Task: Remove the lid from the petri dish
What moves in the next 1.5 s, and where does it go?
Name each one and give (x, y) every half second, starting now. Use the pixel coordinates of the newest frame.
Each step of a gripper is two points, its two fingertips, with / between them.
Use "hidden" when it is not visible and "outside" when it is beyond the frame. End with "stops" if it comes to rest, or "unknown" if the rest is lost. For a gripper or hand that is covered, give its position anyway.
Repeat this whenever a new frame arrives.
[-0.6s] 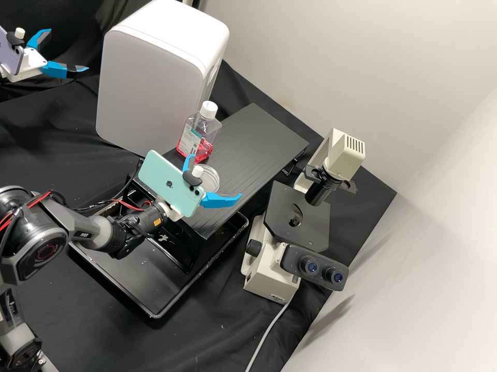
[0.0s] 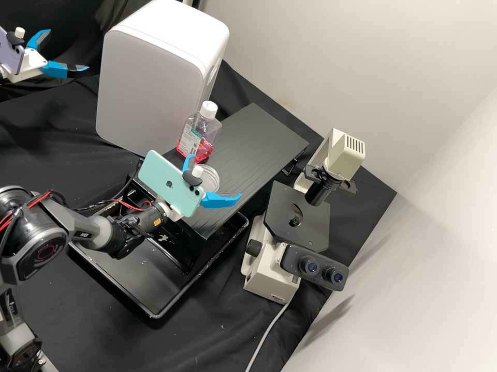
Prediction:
robot's left gripper: (85, 70)/(47, 37) (100, 110)/(72, 69) (94, 151)/(84, 107) (90, 162)/(88, 120)

